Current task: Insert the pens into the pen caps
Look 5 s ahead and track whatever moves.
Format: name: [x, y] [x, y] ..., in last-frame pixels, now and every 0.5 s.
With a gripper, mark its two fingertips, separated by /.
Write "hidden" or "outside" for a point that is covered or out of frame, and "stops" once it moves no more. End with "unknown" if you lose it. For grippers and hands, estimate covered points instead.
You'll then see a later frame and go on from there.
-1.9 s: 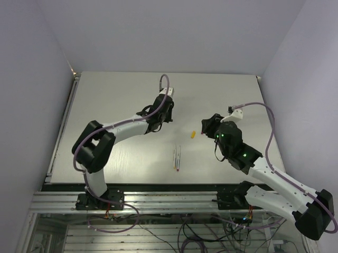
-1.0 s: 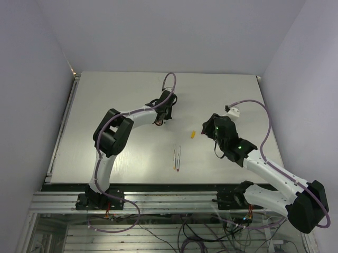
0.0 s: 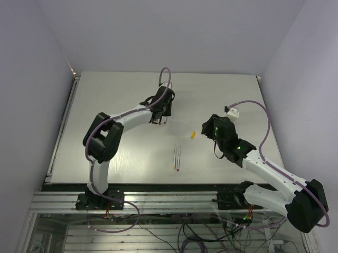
white pen with yellow end: [175, 157] [175, 157] [175, 157] [175, 157] [175, 157] [174, 157] [172, 157] [172, 157] [171, 157] [170, 156] [165, 156]
robot's left gripper: [164, 111]/[169, 111] [167, 134]/[168, 135] [170, 149]/[175, 151] [174, 154]/[179, 156] [172, 154]/[177, 157] [171, 156]/[175, 158] [167, 157]/[172, 160] [166, 157]/[170, 159] [168, 160]/[169, 160] [169, 159]/[169, 159] [163, 155]/[163, 155]
robot's right gripper: [204, 124]/[211, 126] [204, 126]/[211, 128] [202, 127]/[209, 129] [202, 128]/[209, 130] [202, 128]/[208, 131] [201, 128]/[208, 130] [201, 129]/[207, 131] [200, 128]/[206, 130] [200, 130]/[206, 132] [198, 133]/[204, 135] [192, 133]/[198, 134]

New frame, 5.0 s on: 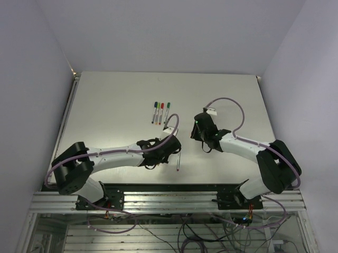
white pen with yellow end: [165, 155] [163, 154] [162, 154] [162, 154] [162, 154] [165, 149] [175, 138] [181, 135] stops
yellow pen cap: [193, 134] hidden hidden hidden hidden hidden [191, 119] [191, 116] [191, 115] [190, 115] [188, 117]
robot's left gripper: [163, 154]/[163, 154] [160, 153]/[160, 153] [161, 153]/[161, 153] [161, 154]/[161, 154] [161, 153]/[161, 153] [165, 149]/[165, 149] [175, 139]/[175, 139] [182, 139]/[182, 139] [183, 137]/[183, 137] stops
robot's right gripper: [192, 133]/[197, 134] [191, 133]/[196, 134] [190, 132]/[195, 133] [191, 133]/[195, 134] [192, 134]/[193, 134] [190, 124]/[191, 125] [192, 118]/[193, 118] [192, 114]/[193, 114] [191, 114]/[192, 113] [191, 114]/[192, 113] [188, 116]/[189, 115]

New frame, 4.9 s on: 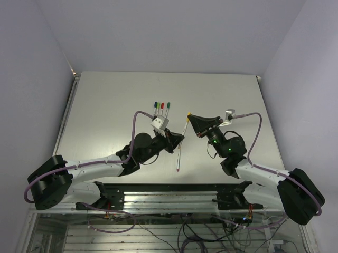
white pen with yellow end: [183, 134] [180, 136] [176, 136] [173, 135] [172, 130] [174, 120] [173, 116] hidden hidden [172, 114] hidden
yellow pen cap: [189, 116] [182, 121] [177, 121] [173, 122] [174, 118] [175, 108] hidden hidden hidden hidden [174, 105]
robot's left gripper: [184, 136]/[184, 136] [180, 136]/[180, 136] [176, 135]/[176, 135] [172, 134]/[172, 134] [172, 130]/[172, 130] [173, 125]/[173, 125] [174, 115]/[174, 115] [173, 115]/[173, 115] [170, 115]/[173, 115] [170, 109]/[176, 110] [166, 113]/[171, 114]
robot's right gripper: [189, 115]/[190, 115] [182, 120]/[183, 120] [177, 121]/[177, 121] [173, 122]/[174, 122] [172, 122]/[174, 122] [189, 122]/[195, 122] [197, 128]/[204, 130] [197, 129]/[203, 131] [196, 130]/[202, 131] [195, 130]/[202, 131] [197, 128]/[206, 130]

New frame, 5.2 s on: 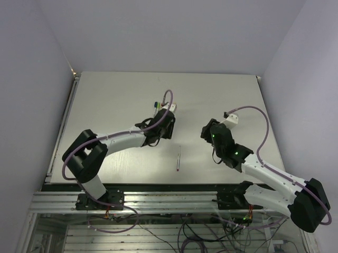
white pen with magenta end: [178, 159] [178, 159] [178, 159] [175, 158] [171, 155] [167, 150] [166, 150] [165, 151] [167, 151] [172, 149] [183, 141]
magenta pen cap: hidden [203, 131] [203, 131] [203, 131] [203, 131] hidden hidden hidden hidden hidden [201, 120]
robot's left gripper: [166, 131]/[172, 132] [171, 147]/[183, 152] [173, 152]/[184, 158] [172, 156]/[177, 159] [170, 159]/[170, 159] [165, 150]/[165, 150] [164, 150]/[164, 150] [165, 150]/[165, 150] [166, 150]/[166, 150] [175, 149]/[175, 149] [184, 141]/[184, 141]
robot's right gripper: [204, 127]/[213, 130] [206, 130]/[214, 133] [206, 129]/[214, 133] [205, 129]/[213, 133] [204, 128]/[211, 130] [201, 128]/[207, 130] [202, 129]/[208, 131] [202, 128]/[207, 130] [205, 130]/[206, 130] [203, 128]/[204, 128] [202, 120]/[203, 120]

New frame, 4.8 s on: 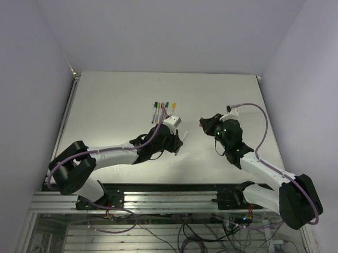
white pen with magenta end: [182, 142] [187, 138] [190, 135] [190, 135] [190, 135] [189, 135] [188, 135] [186, 134] [182, 133] [180, 132] [178, 129]
magenta pen cap: [201, 122] [200, 117] [199, 116] [198, 116] [196, 118] [194, 120] [192, 122] [189, 121] [184, 121] [181, 120] [179, 117]
robot's left gripper: [182, 143]/[182, 143] [188, 139]/[188, 139] [190, 136]/[190, 136] [190, 136]/[190, 136] [190, 136]/[190, 136] [190, 135]/[190, 135] [189, 134]/[189, 134] [187, 133]/[187, 133] [183, 132]/[183, 132] [180, 130]/[180, 130] [179, 127]/[179, 127]
robot's right gripper: [202, 120]/[203, 120] [202, 115]/[203, 115] [199, 114]/[200, 114] [199, 113]/[199, 113] [198, 114]/[199, 114] [195, 118]/[196, 118] [192, 120]/[193, 120] [189, 120]/[190, 120] [184, 120]/[184, 120] [181, 119]/[182, 119] [177, 119]/[180, 118]

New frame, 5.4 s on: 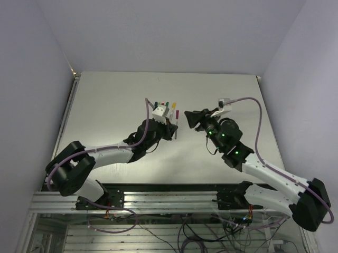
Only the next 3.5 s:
white pen with magenta end: [176, 126] [182, 120] hidden hidden hidden [178, 113] stops
magenta pen cap: [177, 114] hidden hidden hidden hidden hidden [181, 104] [181, 104]
robot's left gripper: [177, 126]/[177, 126] [185, 118]/[185, 118] [181, 116]/[181, 116] [179, 113]/[179, 114] [175, 113]/[181, 114] [174, 103]/[180, 105] [148, 108]/[155, 109] [129, 115]/[137, 114]
robot's right gripper: [186, 111]/[193, 111] [202, 119]/[210, 120] [203, 122]/[210, 124] [201, 124]/[208, 126] [201, 125]/[208, 127] [208, 123]/[216, 125] [239, 118]/[245, 123] [239, 124]/[248, 131]

